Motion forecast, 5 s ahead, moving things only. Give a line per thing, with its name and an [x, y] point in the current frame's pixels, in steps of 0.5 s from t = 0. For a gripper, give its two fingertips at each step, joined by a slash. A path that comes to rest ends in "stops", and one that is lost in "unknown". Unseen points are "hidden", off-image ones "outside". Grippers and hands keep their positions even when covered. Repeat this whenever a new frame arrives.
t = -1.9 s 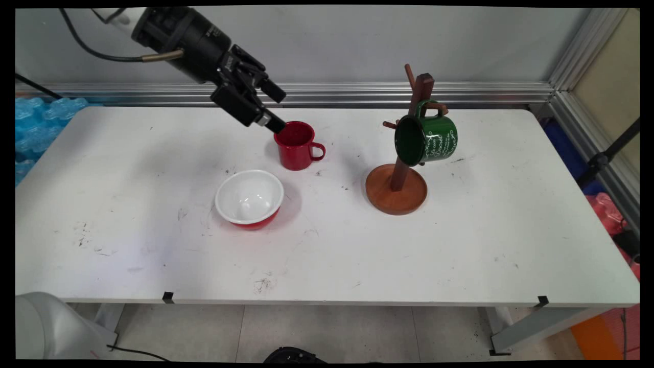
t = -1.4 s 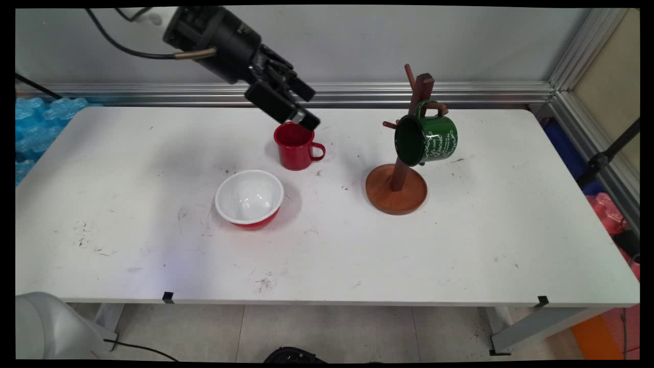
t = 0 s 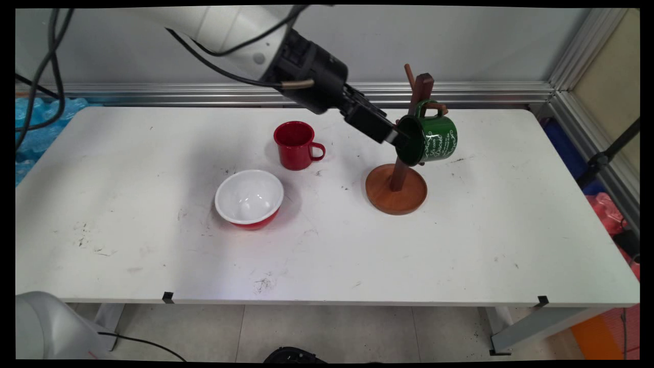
robot gripper: [407, 143]/[389, 120] [422, 147]/[402, 124] [437, 152]/[415, 129] [451, 156]/[426, 133] [458, 157]/[432, 136] [449, 155]/[436, 143] [445, 152]/[438, 144] [444, 148]/[440, 143] [447, 143]/[442, 139] [449, 140]/[445, 136] [453, 142]/[449, 138]

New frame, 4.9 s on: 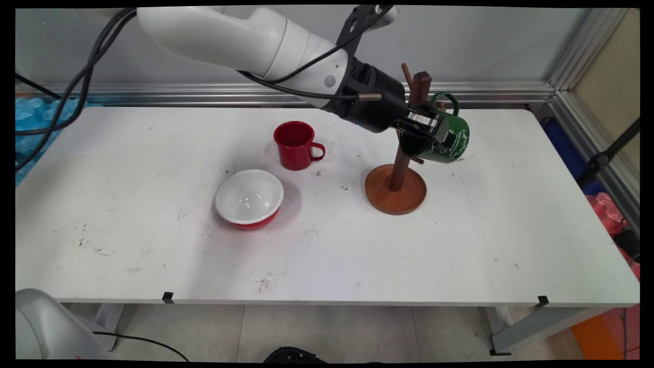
green mug: [436, 134] [438, 134] [432, 134] [408, 140] [377, 151] [347, 162] [334, 171] [321, 181] [315, 188] [318, 194] [322, 199]
robot gripper: [453, 142]/[449, 138] [456, 142]/[451, 138] [450, 143]/[446, 139] [423, 154]/[420, 149] [388, 167]/[386, 162] [355, 181]/[354, 175] [340, 191]/[339, 185] [325, 201]/[324, 195] [317, 209]/[317, 203] [320, 214]/[320, 208] [323, 220]/[323, 213]

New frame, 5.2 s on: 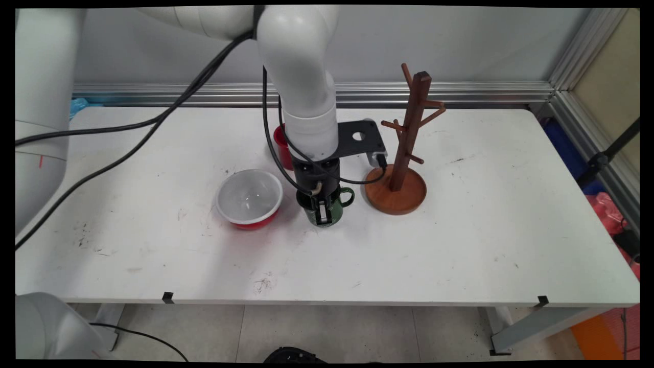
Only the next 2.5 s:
green mug: [323, 201] [318, 209] [315, 214] [313, 217] stops
robot gripper: [324, 222]/[324, 216] [320, 229]/[320, 223] [316, 234]/[316, 228] [313, 238]/[313, 232] [312, 244]/[312, 227] [313, 249]/[313, 215]

